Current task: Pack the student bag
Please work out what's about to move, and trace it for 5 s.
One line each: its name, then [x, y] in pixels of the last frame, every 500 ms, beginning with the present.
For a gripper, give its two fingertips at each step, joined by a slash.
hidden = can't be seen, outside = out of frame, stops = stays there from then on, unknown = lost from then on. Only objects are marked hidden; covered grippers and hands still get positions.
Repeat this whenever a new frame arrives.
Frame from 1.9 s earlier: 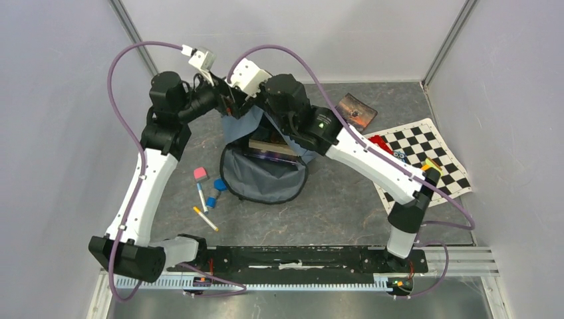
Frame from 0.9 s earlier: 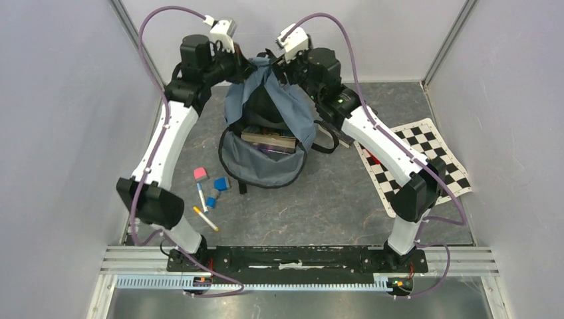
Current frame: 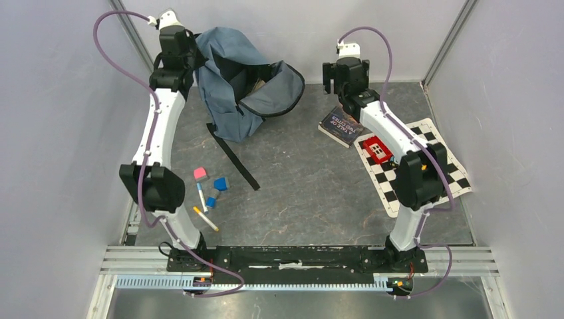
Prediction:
blue-grey backpack: [244, 85] [248, 88] [250, 88] [253, 92] [257, 96] [277, 111] [289, 121] [284, 120] [283, 120] [274, 112] [268, 107]
A Tale of Two Cities book: [349, 119] [349, 119] [349, 121] [350, 128] [351, 134] [353, 135] [354, 136] [354, 137] [351, 146] [351, 166] [351, 178]
small red box: [377, 150] [377, 150] [377, 150] [382, 149] [387, 149] [388, 148] [389, 148] [389, 148] [389, 148] [387, 154] [386, 158]
small blue owl toy: [398, 159] hidden hidden hidden hidden hidden [402, 162] hidden hidden hidden [405, 169]
robot's left gripper: [199, 53]/[199, 53] [204, 60]/[204, 60] [207, 61]/[207, 61] [206, 69]/[206, 69] [214, 85]/[232, 78] [249, 111]/[271, 110] [293, 141]/[314, 139] [325, 163]/[344, 165] [315, 165]/[334, 164] [296, 148]/[315, 143] [312, 170]/[332, 162]
robot's right gripper: [332, 82]/[357, 80] [328, 108]/[350, 105] [327, 113]/[347, 109] [336, 122]/[336, 122] [339, 137]/[339, 137] [339, 139]/[357, 135] [350, 126]/[371, 121] [345, 111]/[364, 111] [340, 118]/[358, 119] [338, 148]/[359, 149] [349, 163]/[371, 162]

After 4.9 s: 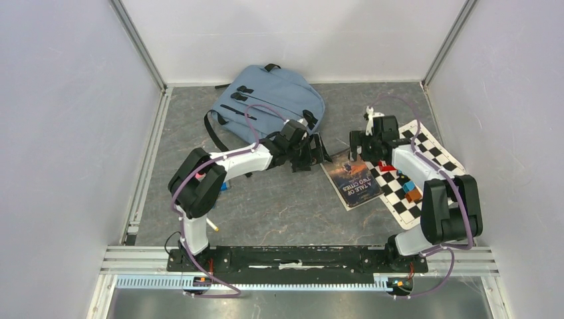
A Tale of Two Cities book: [351, 178] [350, 179] [345, 179] [340, 179] [329, 171] [327, 155] [329, 153] [360, 137] [387, 123] [385, 122] [378, 120]
robot's left gripper: [311, 168]/[331, 161] [319, 183]/[338, 173] [322, 182]/[338, 173] [322, 176]/[323, 176] [317, 164]/[317, 164] [313, 149]/[313, 149] [313, 147]/[313, 147] [307, 105]/[327, 112] [299, 123]/[318, 135] [299, 126]/[303, 128] [303, 100]/[303, 100]
robot's right gripper: [349, 157]/[371, 156] [346, 173]/[367, 171] [341, 177]/[357, 174] [339, 178]/[354, 175] [334, 169]/[351, 168] [337, 159]/[349, 156] [333, 150]/[337, 147] [366, 128]/[370, 129] [393, 123]/[397, 124] [387, 121]/[392, 122] [383, 118]/[387, 119]

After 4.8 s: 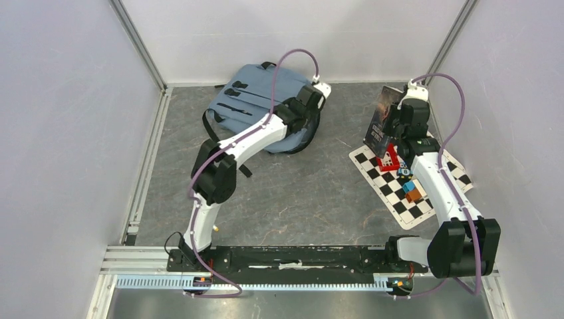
blue-grey backpack: [264, 108] [276, 113] [282, 115] [278, 112] [275, 109] [274, 107] [267, 107] [263, 109] stops
A Tale of Two Cities book: [383, 121] [365, 118] [346, 117] [324, 119] [312, 111] [307, 100] [296, 95] hidden hidden hidden hidden
robot's left gripper: [300, 115]/[300, 115] [309, 90]/[309, 90] [306, 93]/[306, 93] [298, 86]/[298, 86] [285, 79]/[285, 79] [281, 79]/[281, 79] [280, 73]/[280, 73] stops
robot's right gripper: [386, 120]/[391, 121] [370, 111]/[374, 113] [348, 124]/[351, 126] [324, 132]/[326, 135] [316, 104]/[318, 107] [309, 88]/[309, 91] [289, 92]/[290, 95] [279, 105]/[280, 108] [266, 102]/[267, 105] [259, 117]/[263, 121] [283, 105]/[297, 109]

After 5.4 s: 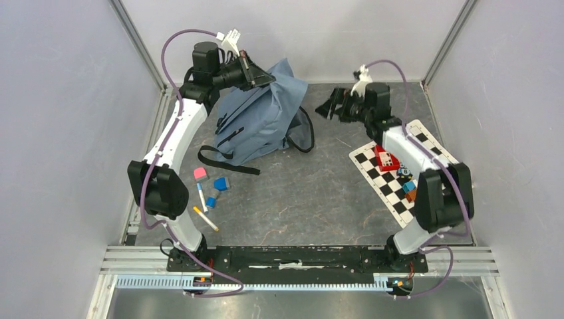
blue-grey backpack: [260, 115] [259, 115] [257, 115] [257, 119] [266, 125] [286, 129] [301, 131] [303, 135] [304, 139] stops
robot's left gripper: [273, 78]/[273, 78] [270, 77]/[270, 77] [269, 81]/[269, 81] [265, 88]/[265, 88] [252, 103]/[267, 101] [279, 146]/[300, 162] [296, 169]/[317, 186] [297, 163]/[314, 176] [302, 173]/[302, 173] [299, 177]/[299, 177] [295, 175]/[295, 175]
robot's right gripper: [316, 110]/[333, 111] [288, 146]/[300, 141] [278, 158]/[287, 155] [276, 141]/[284, 137] [289, 149]/[289, 149] [310, 155]/[310, 155] [322, 164]/[322, 164] [319, 170]/[319, 170] [317, 171]/[320, 170] [311, 176]/[319, 172] [309, 177]/[314, 174]

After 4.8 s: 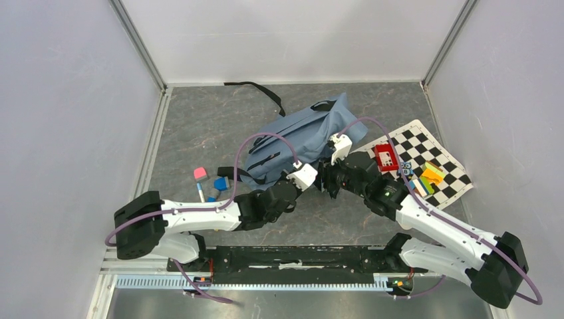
blue-grey backpack: [300, 142] [300, 141] [297, 135] [296, 118] [296, 110] [289, 117] [289, 140] [296, 154] [301, 162] [301, 167] [300, 168]
robot's left gripper: [296, 176]/[296, 176] [293, 174]/[293, 174] [282, 162]/[282, 162] [272, 143]/[272, 143] [269, 127]/[269, 127] [267, 122]/[267, 122] [268, 121]/[268, 121] [288, 123]/[288, 123] [290, 135]/[290, 135] stops
robot's right gripper: [308, 177]/[316, 173] [309, 177]/[309, 177] [324, 153]/[324, 153] [330, 139]/[334, 137] [310, 162]/[330, 142] [318, 150]/[318, 150] [321, 132]/[321, 132] [341, 135]/[367, 122] [344, 113]/[372, 104] [311, 132]/[324, 127] [305, 132]/[315, 128]

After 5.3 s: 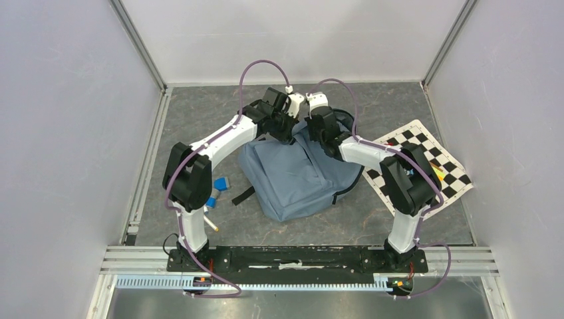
blue-grey backpack: [300, 167] [299, 168] [293, 169] [292, 168] [293, 168] [293, 167] [291, 167] [280, 160] [267, 153] [270, 161] [282, 167]
robot's left gripper: [291, 138]/[291, 138] [283, 131]/[283, 131] [263, 130]/[263, 130] [266, 104]/[286, 115] [286, 111]/[302, 124] [293, 113]/[293, 113] [284, 108]/[284, 108] [255, 106]/[255, 106] [238, 108]/[238, 108] [235, 125]/[235, 125] [253, 146]/[253, 146]
robot's right gripper: [314, 127]/[314, 127] [340, 116]/[340, 116] [341, 125]/[341, 125] [328, 130]/[328, 130] [326, 128]/[326, 128] [333, 130]/[333, 130] [337, 135]/[337, 135] [342, 131]/[342, 131] [318, 138]/[328, 135] [301, 148]/[319, 142] [313, 141]/[313, 141]

